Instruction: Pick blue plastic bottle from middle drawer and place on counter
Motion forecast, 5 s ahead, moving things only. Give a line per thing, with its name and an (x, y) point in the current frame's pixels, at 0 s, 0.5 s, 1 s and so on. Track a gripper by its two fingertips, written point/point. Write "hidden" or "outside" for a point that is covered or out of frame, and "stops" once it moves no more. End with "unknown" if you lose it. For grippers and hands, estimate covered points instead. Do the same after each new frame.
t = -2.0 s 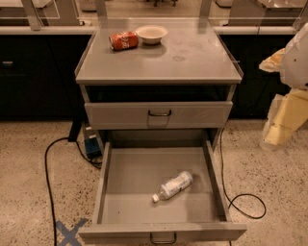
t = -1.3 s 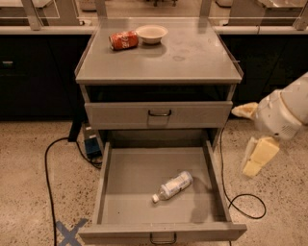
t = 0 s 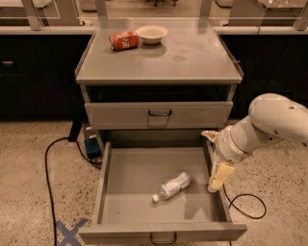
clear plastic bottle: (174, 186) (174, 186) (174, 186) (174, 186) (174, 186) (174, 186) (174, 186) (176, 192) stops
gripper with yellow fingers: (202, 133)/(211, 190) (194, 139)/(205, 192) (186, 146)/(197, 195) (180, 150)/(192, 197) (175, 156)/(187, 201) (169, 166)/(180, 208) (168, 174)/(179, 216) (169, 177)/(176, 218) (168, 180)/(173, 213) (168, 182)/(171, 206) (170, 181)/(172, 204)

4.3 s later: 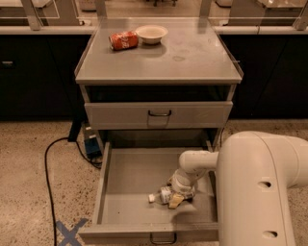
clear plastic bottle: (173, 195) (173, 193) (175, 192) (176, 174) (178, 156) (179, 143) (179, 141) (174, 117) (172, 87) (173, 84) (172, 76)
gripper with yellow fingers: (167, 183)/(171, 208) (169, 182)/(171, 205) (171, 180)/(172, 203) (171, 163)/(174, 186) (172, 146)/(175, 168) (172, 134)/(176, 156) (171, 132)/(176, 154) (165, 106)/(171, 132) (159, 74)/(169, 105) (160, 72)/(170, 102) (161, 64)/(171, 93)

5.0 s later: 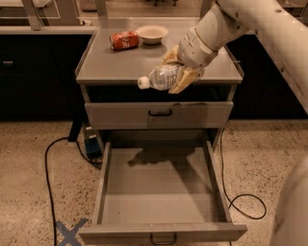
clear plastic bottle: (172, 76) (179, 71) (183, 64) (187, 57) (192, 49) (193, 44) (193, 43) (189, 51) (188, 54) stops
gripper with yellow fingers: (161, 64)/(171, 93) (167, 59)/(177, 86) (172, 54)/(180, 79) (176, 47)/(183, 73) (182, 38)/(188, 63) (185, 34)/(189, 59) (185, 34)/(189, 58) (183, 41)/(186, 63) (182, 43)/(184, 65) stops

